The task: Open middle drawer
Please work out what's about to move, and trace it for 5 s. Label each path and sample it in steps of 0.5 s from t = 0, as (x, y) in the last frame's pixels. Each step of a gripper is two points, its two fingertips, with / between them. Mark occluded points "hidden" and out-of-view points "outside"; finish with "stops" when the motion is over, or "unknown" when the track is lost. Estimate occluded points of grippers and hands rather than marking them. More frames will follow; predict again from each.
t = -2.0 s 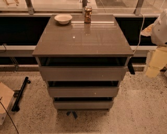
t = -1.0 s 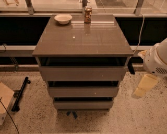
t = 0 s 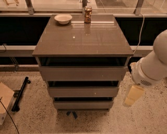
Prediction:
robot gripper: (130, 65)/(126, 105) (124, 72)/(118, 110) (119, 77)/(111, 112) (117, 80)/(109, 113) (115, 82)/(106, 113) (113, 85)/(103, 113) (110, 87)/(99, 112) (108, 87)/(98, 109) (108, 86)/(98, 107) (107, 84)/(97, 105) (105, 83)/(95, 102)

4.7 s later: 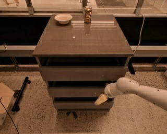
robot gripper: (106, 84)/(96, 104) (105, 83)/(95, 102) (104, 84)/(94, 100) (102, 85)/(94, 98) (101, 86)/(94, 96) (100, 88)/(95, 95) (100, 88)/(95, 95) (100, 87)/(94, 98) (101, 87)/(93, 100) (102, 87)/(94, 101) (100, 92)/(96, 99)

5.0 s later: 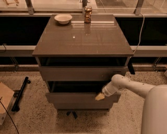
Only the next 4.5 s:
grey drawer: (83, 93) (83, 95) (83, 95) (83, 96) (83, 96) (83, 97) (83, 98) (83, 99) (83, 102) (83, 105)
robot gripper: (100, 92)/(96, 99) (101, 95)/(97, 102) (101, 96)/(98, 103) (101, 96)/(97, 106) (103, 94)/(97, 111) (102, 97)/(99, 113) (101, 100)/(101, 115) (101, 103)/(103, 118) (102, 106)/(103, 125) (103, 110)/(104, 132)

